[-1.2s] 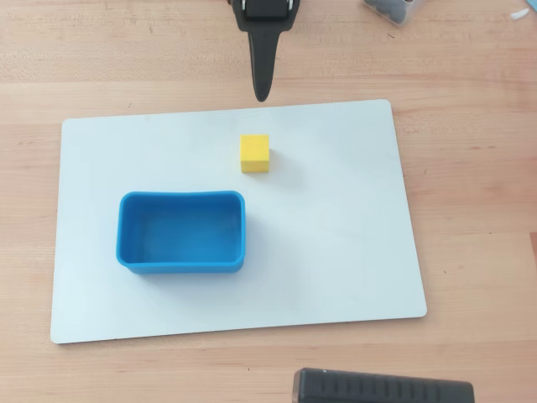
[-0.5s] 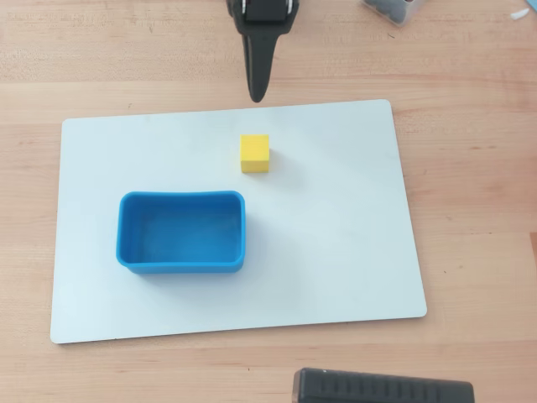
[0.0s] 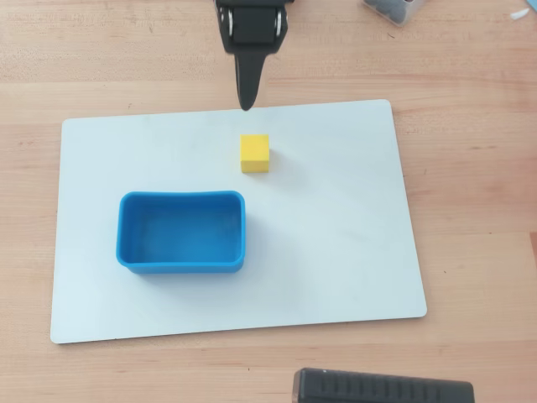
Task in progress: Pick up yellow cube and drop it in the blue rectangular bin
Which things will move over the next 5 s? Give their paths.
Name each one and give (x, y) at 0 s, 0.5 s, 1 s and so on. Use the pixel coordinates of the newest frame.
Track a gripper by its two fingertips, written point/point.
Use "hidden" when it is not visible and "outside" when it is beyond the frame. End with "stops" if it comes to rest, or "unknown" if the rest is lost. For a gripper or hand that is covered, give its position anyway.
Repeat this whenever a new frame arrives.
yellow cube: (254, 153) (254, 153) (254, 153) (254, 149) (254, 139) (254, 128) (231, 149) (202, 199) (204, 226) (214, 247) (216, 244)
gripper: (246, 110)/(246, 110) (259, 138)/(259, 139) (255, 131)/(255, 158) (255, 139)/(255, 166) (255, 140)/(255, 155) (255, 129)/(254, 142) (245, 147)/(246, 159) (201, 202)/(199, 217) (201, 222)/(199, 237) (201, 221)/(198, 239) (214, 197)/(213, 209)

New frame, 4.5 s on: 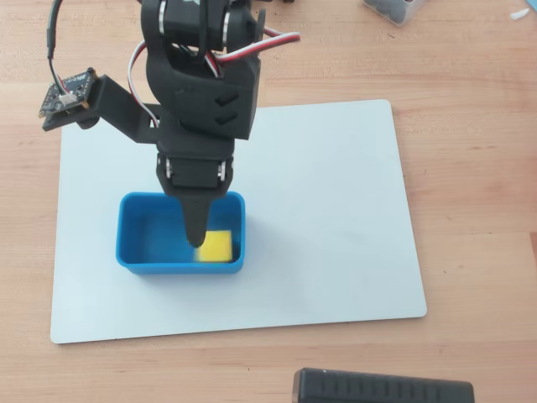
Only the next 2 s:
gripper: (201, 221)/(198, 239) (214, 197)/(213, 209) (268, 124)/(268, 124) (278, 118)/(278, 118) (281, 115)/(281, 115)

